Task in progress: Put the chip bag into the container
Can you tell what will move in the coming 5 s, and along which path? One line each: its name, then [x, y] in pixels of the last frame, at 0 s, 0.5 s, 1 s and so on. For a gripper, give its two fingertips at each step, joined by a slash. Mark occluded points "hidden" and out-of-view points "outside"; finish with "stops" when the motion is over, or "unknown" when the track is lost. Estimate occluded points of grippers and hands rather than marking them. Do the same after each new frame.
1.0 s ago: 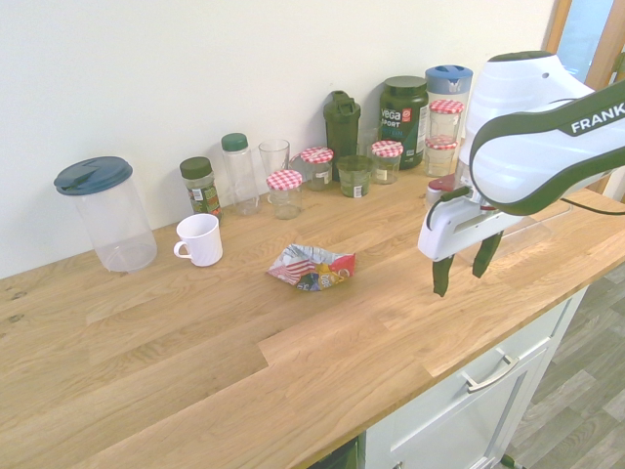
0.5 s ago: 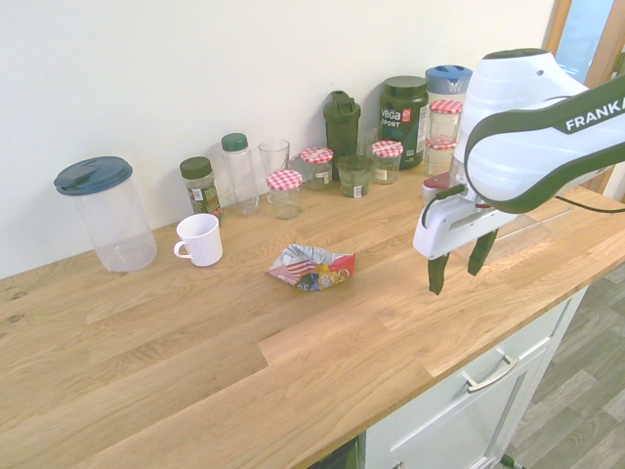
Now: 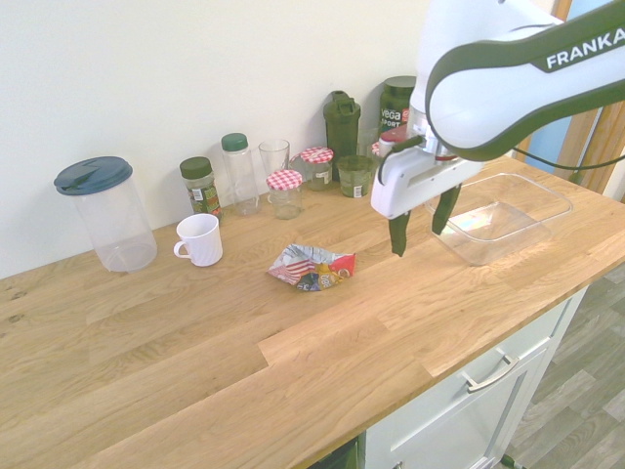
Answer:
colorful chip bag: [312, 268] [312, 268] [312, 268] [312, 268] [312, 268] [312, 268] [313, 269] [317, 264] [323, 253] [409, 195] [500, 186]
robot gripper: [398, 255]/[436, 234] [371, 254]/[408, 229] [343, 253]/[380, 225] [333, 263]/[368, 234] [328, 277]/[361, 247] [331, 282]/[356, 257] [339, 275]/[351, 263] [348, 267]/[352, 263] [349, 247]/[353, 243] [432, 178]/[437, 175] [519, 168]/[524, 165]

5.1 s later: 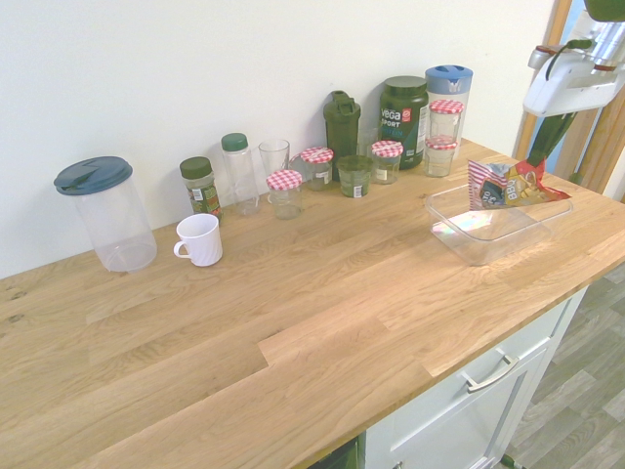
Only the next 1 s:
colorful chip bag: [512, 186] [498, 201] [493, 199]
robot gripper: [531, 167]/[536, 164] [523, 190]/[528, 187] [516, 183]/[525, 179]

